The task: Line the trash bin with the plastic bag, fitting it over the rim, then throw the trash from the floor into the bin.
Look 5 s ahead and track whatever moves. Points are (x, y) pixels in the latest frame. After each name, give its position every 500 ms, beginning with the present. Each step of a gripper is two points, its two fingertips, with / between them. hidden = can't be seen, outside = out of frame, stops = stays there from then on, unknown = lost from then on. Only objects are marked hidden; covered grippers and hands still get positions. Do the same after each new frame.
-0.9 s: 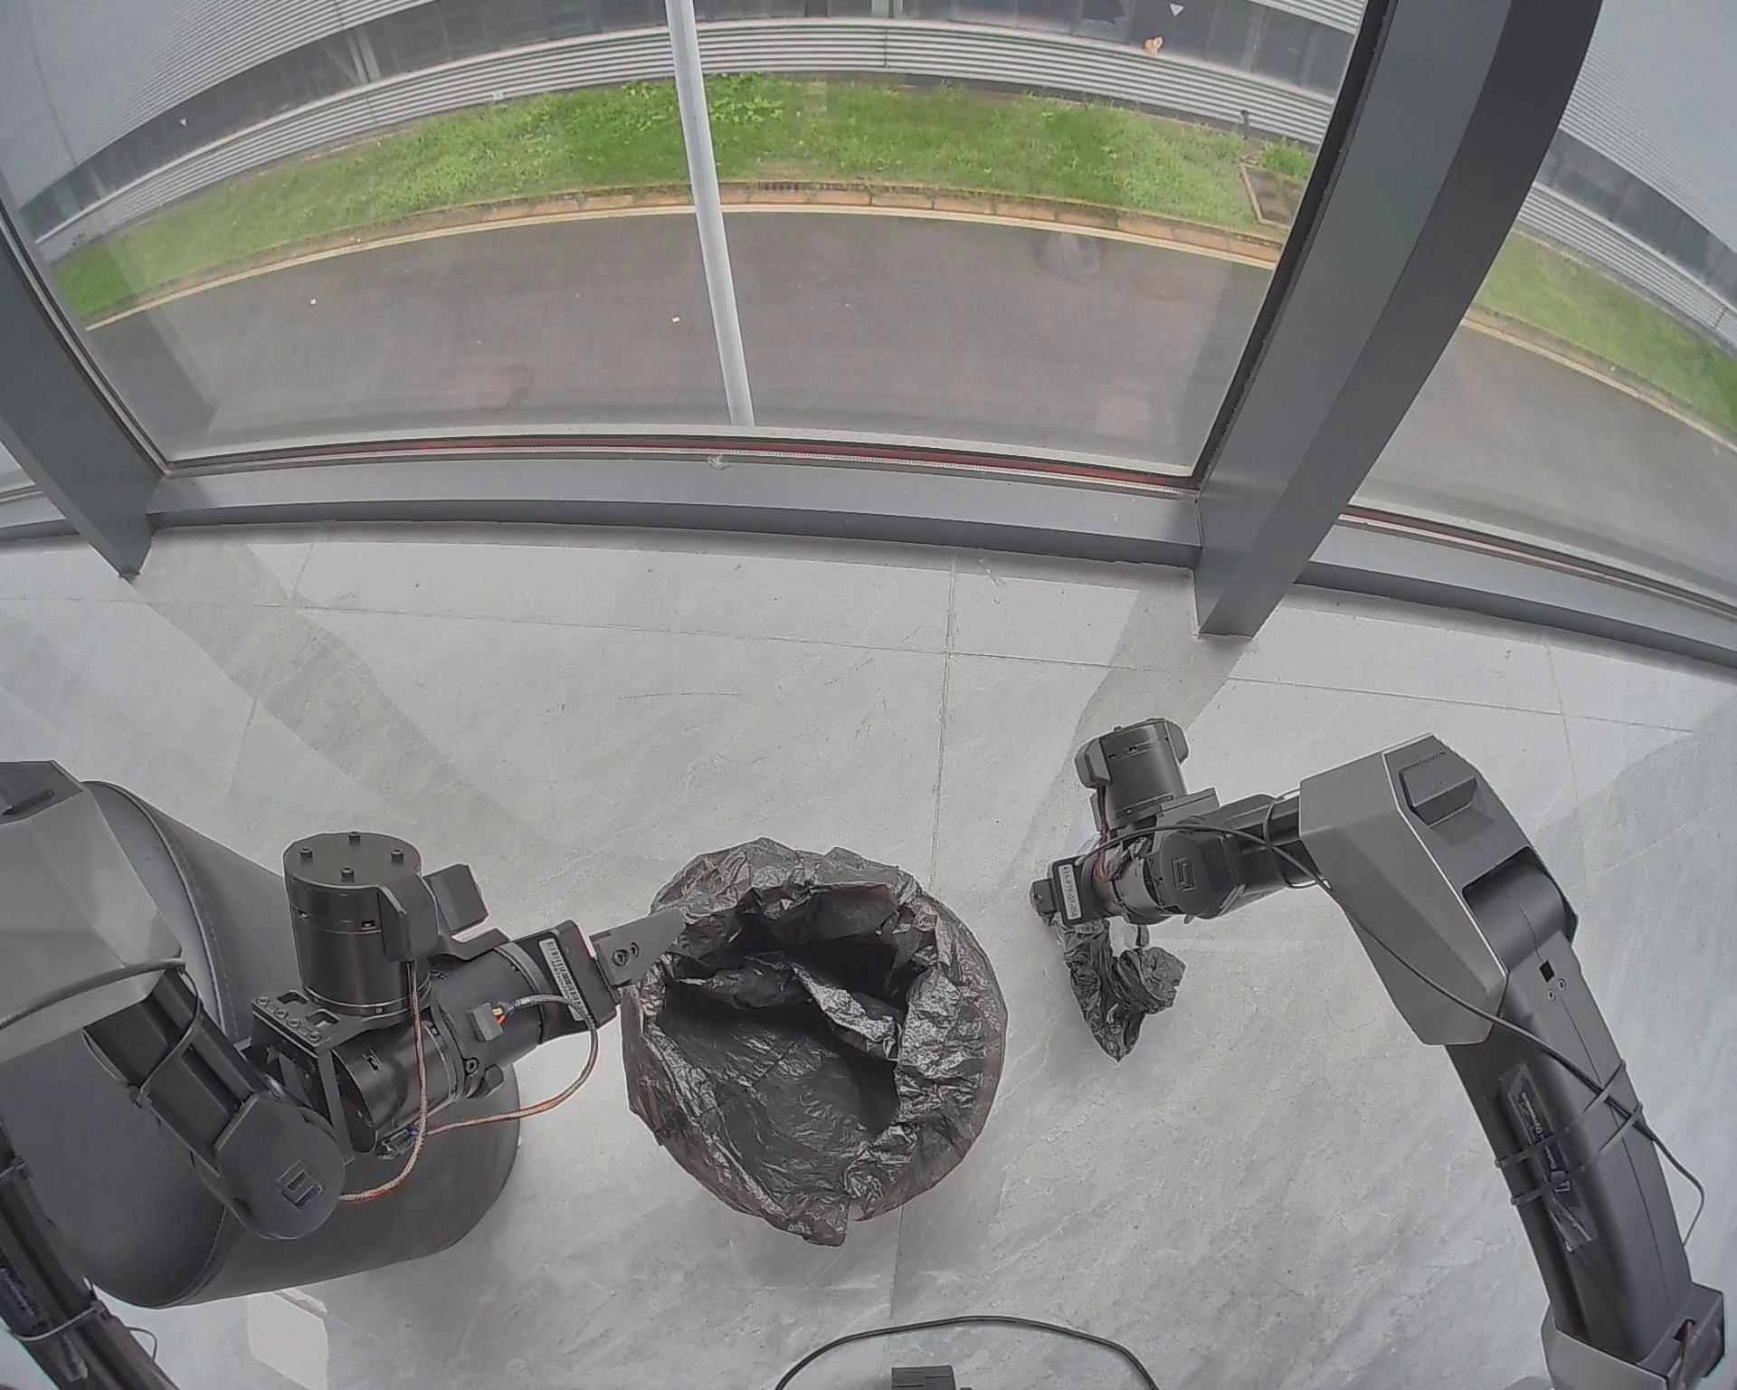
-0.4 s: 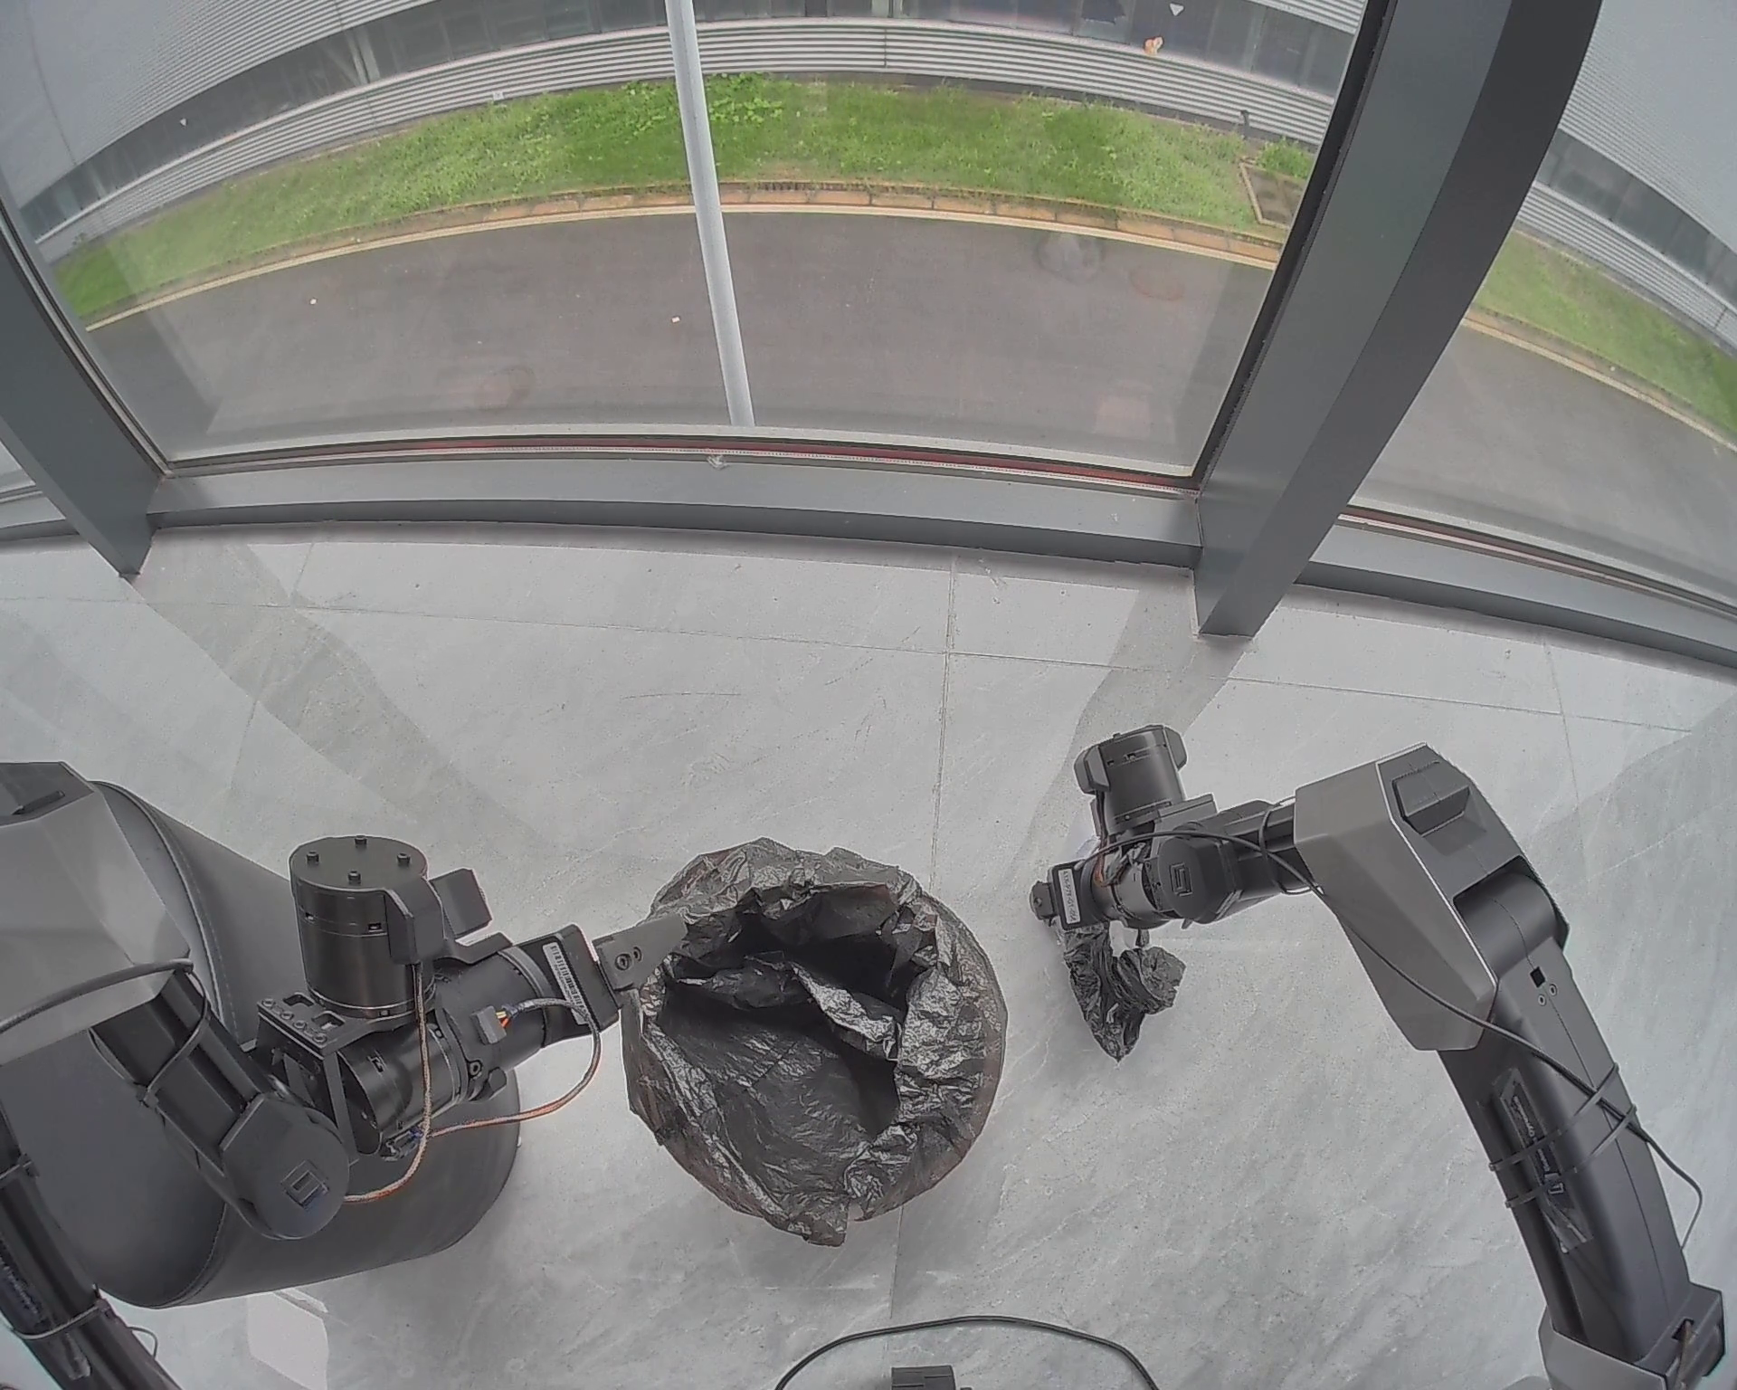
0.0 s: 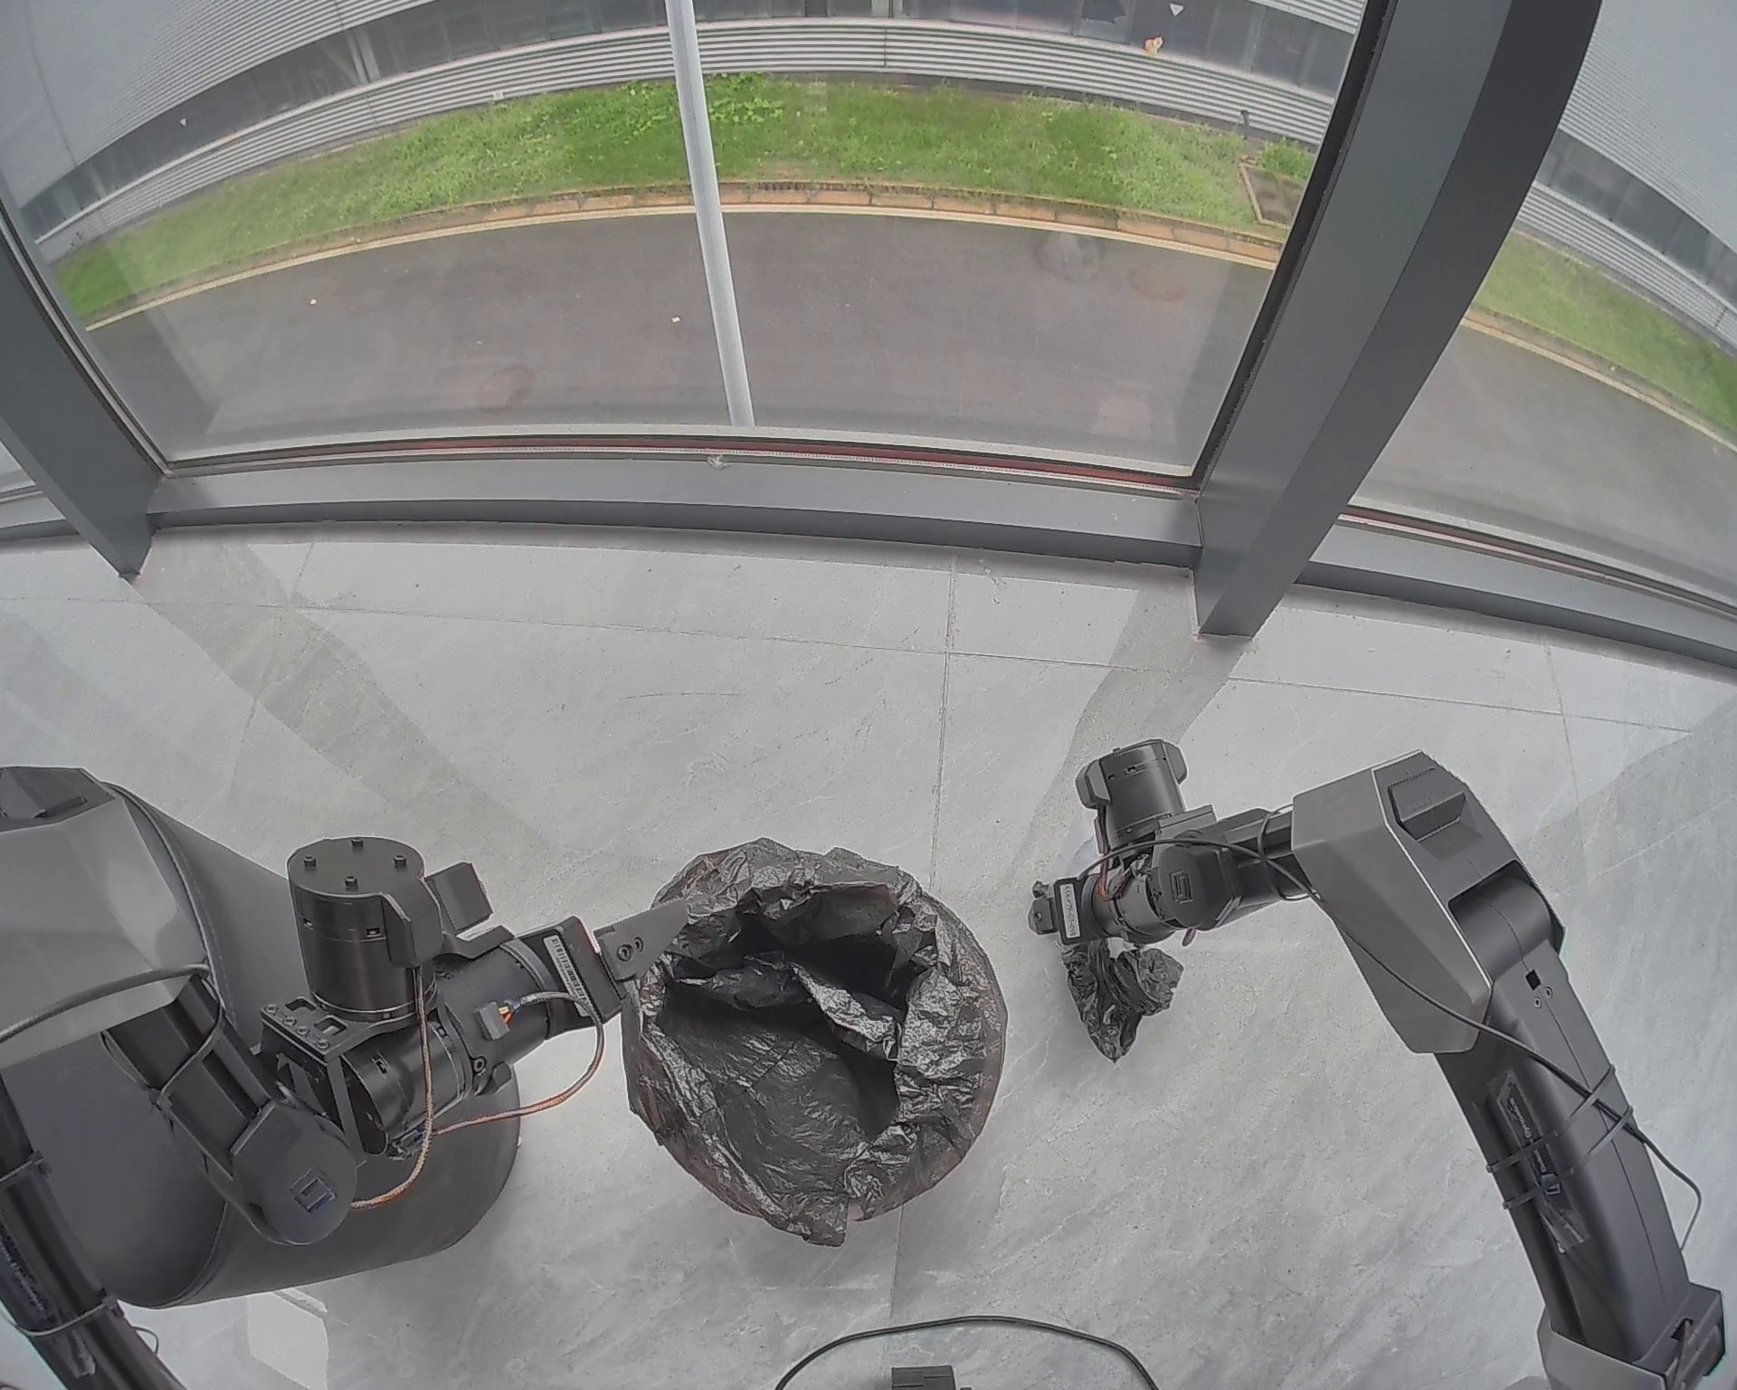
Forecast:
crumpled black plastic with white paper: (1107, 947) (1099, 945) (1096, 920) (1113, 768) (1099, 673) (901, 755) (854, 830) (806, 906) (770, 969) (781, 981) (800, 996)
robot's left gripper: (571, 949)/(683, 916) (573, 956)/(685, 924) (572, 954)/(683, 922) (567, 945)/(679, 913) (539, 908)/(653, 878) (397, 880)/(510, 851) (271, 945)/(372, 918) (238, 1056)/(324, 1053) (174, 1131)/(234, 1158) (103, 1110)/(178, 1136) (79, 1168)/(180, 1208)
robot's right gripper: (1038, 920)/(1139, 904) (1076, 922)/(1102, 918) (1087, 894)/(1094, 893) (1108, 736)/(1116, 736) (1090, 640)/(1099, 640) (898, 725)/(909, 724) (802, 861)/(813, 859) (767, 933)/(778, 931) (760, 966)/(769, 963) (795, 971)/(804, 969) (806, 988)/(815, 986)

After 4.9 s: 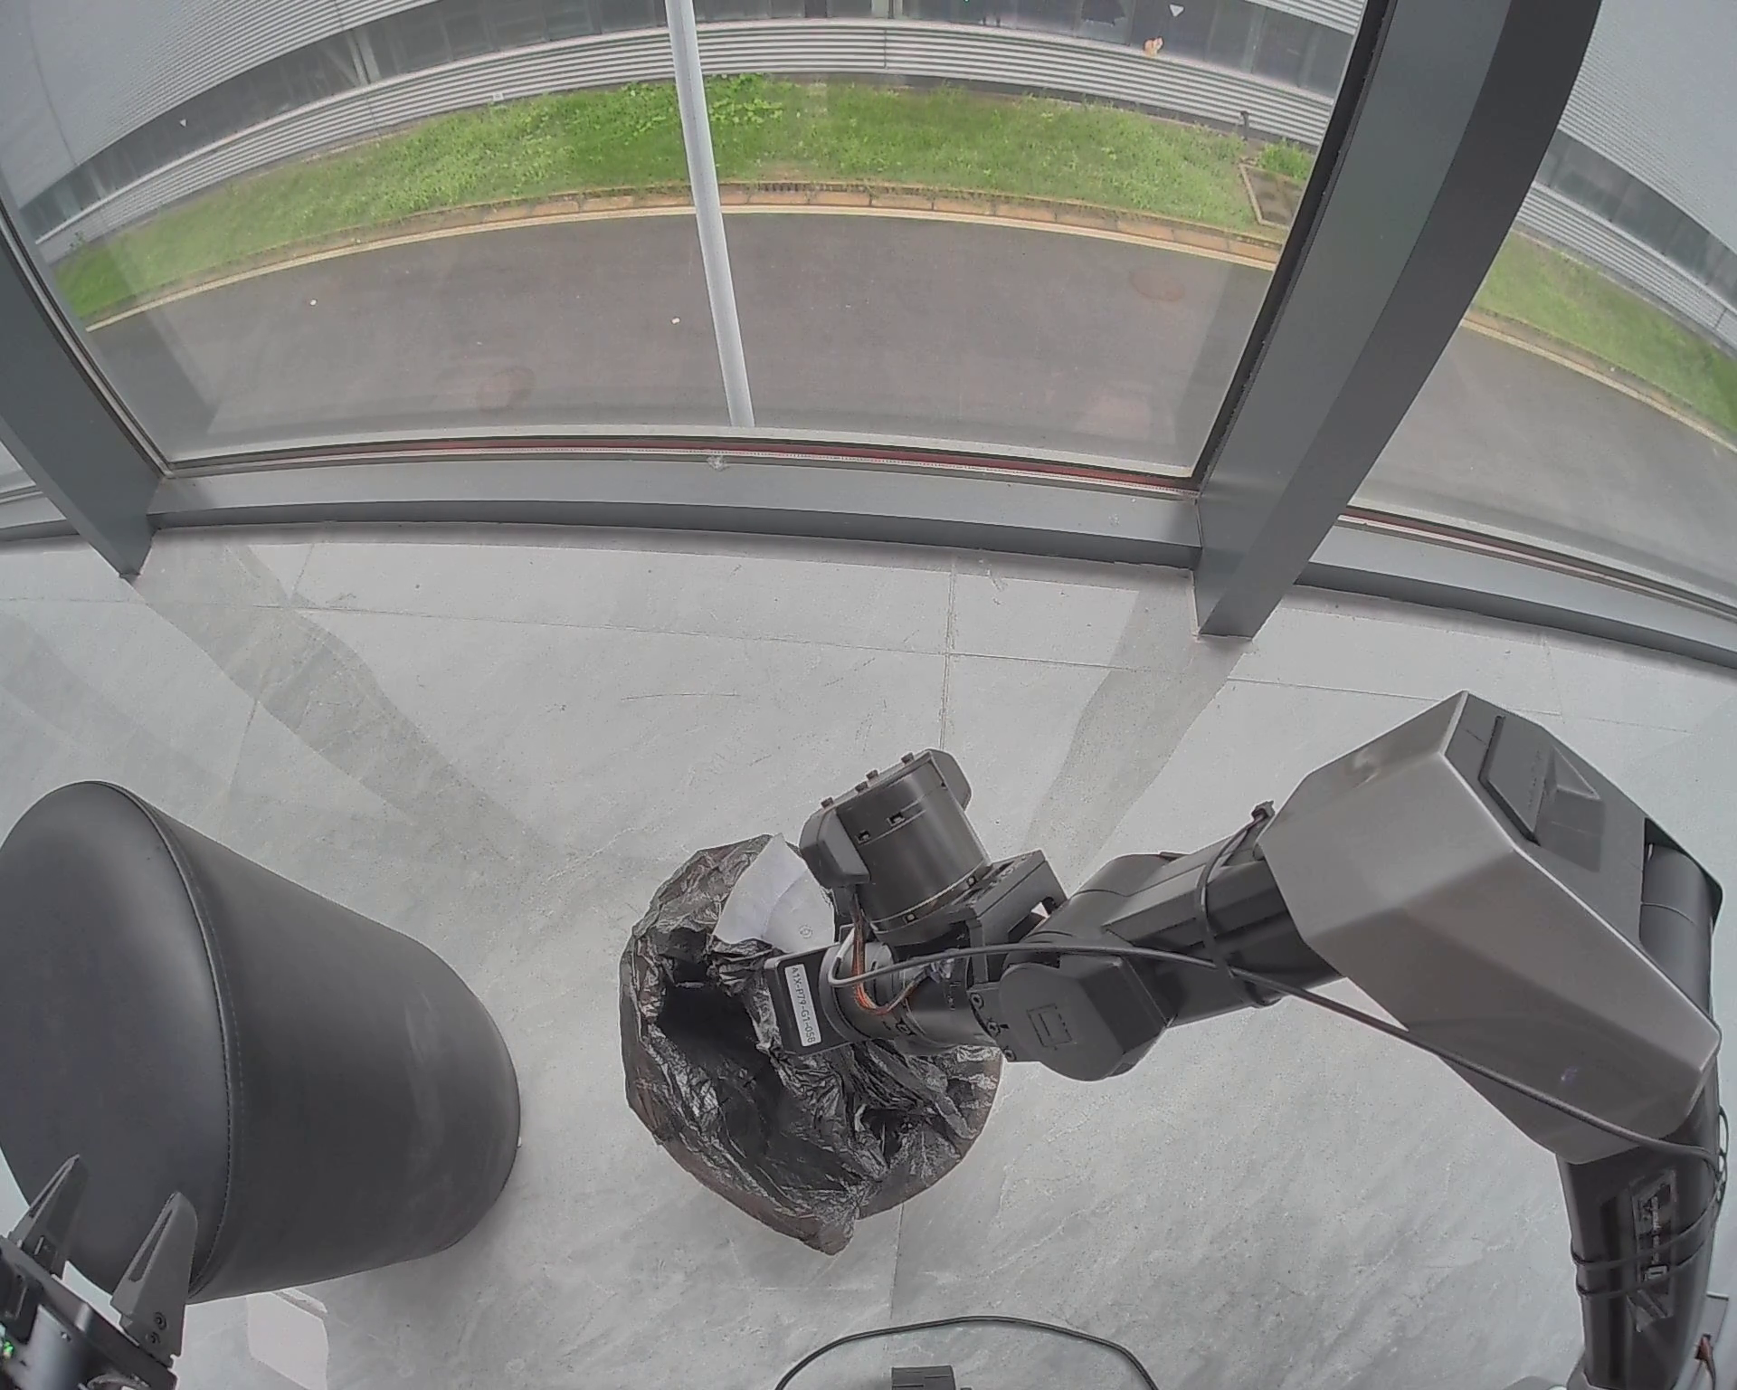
crumpled black plastic with white paper: (798, 994) (808, 1005) (819, 1017) (826, 1023) stops
robot's left gripper: (92, 1166)/(188, 1204) (61, 1179)/(175, 1219) (30, 1169)/(142, 1198) (46, 1157)/(182, 1227) (47, 1161)/(174, 1220) (48, 1162)/(174, 1219) stops
robot's right gripper: (804, 984)/(813, 982) (808, 1009)/(817, 1007) (821, 1016)/(830, 1014) (824, 1012)/(832, 1010) (757, 1011)/(886, 973) (731, 974)/(877, 939) (682, 1048)/(824, 1005) (686, 1067)/(815, 1026) (705, 1064)/(828, 1026) (708, 1015)/(839, 981) (819, 938)/(975, 893)

